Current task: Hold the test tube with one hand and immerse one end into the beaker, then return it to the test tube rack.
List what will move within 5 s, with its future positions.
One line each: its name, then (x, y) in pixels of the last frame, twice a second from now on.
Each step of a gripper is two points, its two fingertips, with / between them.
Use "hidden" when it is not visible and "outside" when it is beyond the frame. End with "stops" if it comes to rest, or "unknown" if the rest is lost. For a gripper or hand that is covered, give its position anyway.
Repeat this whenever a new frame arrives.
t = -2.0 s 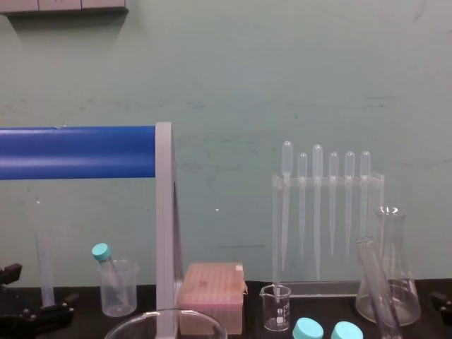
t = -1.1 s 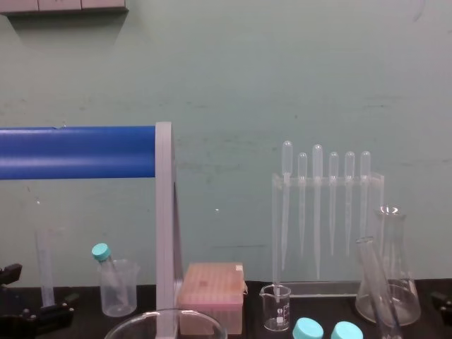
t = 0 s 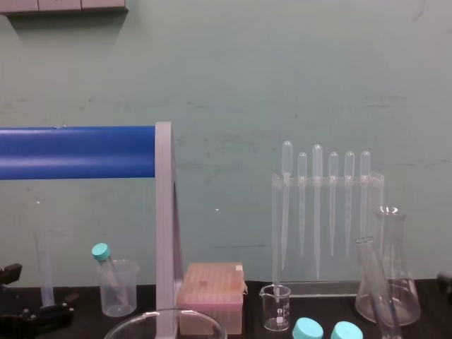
glass test tube: (387, 321) (387, 321) (387, 321) (387, 321) (387, 321) (387, 321) (387, 321) (389, 321) (390, 321) (394, 281) (380, 257)
right gripper: (439, 281)/(451, 263) (426, 168)/(451, 155) (377, 198)/(409, 178) (350, 259)/(382, 232) (343, 284)/(376, 256) (343, 286)/(375, 259) (344, 287)/(372, 262) (353, 280)/(366, 268) (355, 279)/(364, 269) (362, 230)/(372, 223) (350, 202)/(361, 197)

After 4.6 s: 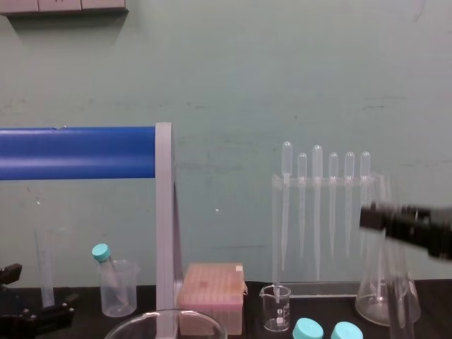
glass test tube: (395, 270) (376, 254) (356, 238) (340, 224) (340, 224) (340, 224) (323, 206) (246, 179) (184, 204) (153, 261) (146, 295)
right gripper: (364, 218)/(374, 212) (347, 198)/(358, 193) (330, 179)/(342, 175) (317, 163)/(329, 159) (318, 162)/(330, 159) (318, 162)/(330, 159) (304, 143)/(315, 140) (226, 107)/(238, 106) (157, 131)/(168, 129) (117, 198)/(127, 190) (107, 237)/(117, 228)

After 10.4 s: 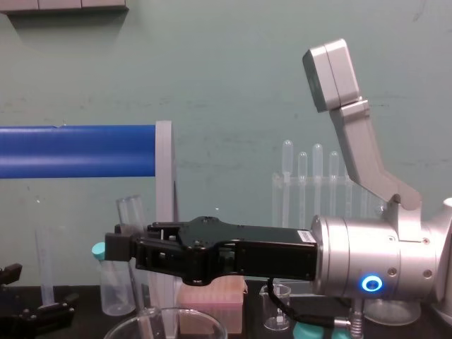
glass test tube: (148, 303) (148, 303) (148, 303) (148, 303) (148, 303) (146, 300) (159, 238) (241, 118) (370, 170) (384, 209) (398, 248)
right gripper: (109, 246)/(119, 237) (109, 246)/(119, 237) (109, 246)/(119, 237) (109, 246)/(119, 237) (109, 246)/(119, 237) (107, 244)/(117, 234) (124, 176)/(134, 168) (215, 47)/(226, 43) (344, 100)/(354, 97) (356, 146)/(367, 141) (368, 192)/(379, 186)

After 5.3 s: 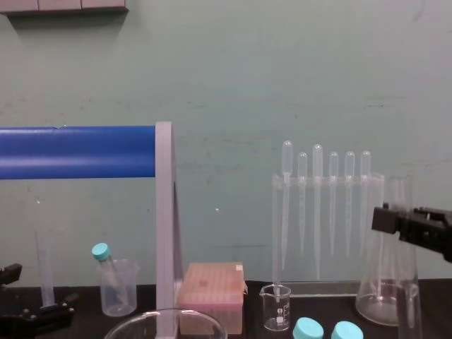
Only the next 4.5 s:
glass test tube: (407, 271) (399, 296) (392, 315) (393, 314) (396, 317) stops
right gripper: (376, 219)/(386, 213) (367, 247)/(377, 241) (361, 269)/(370, 262) (360, 268)/(371, 260) (354, 270)/(373, 257) (358, 246)/(387, 229) (389, 151)/(425, 135) (407, 202)/(435, 184) (424, 252)/(444, 234) (438, 293)/(451, 273)

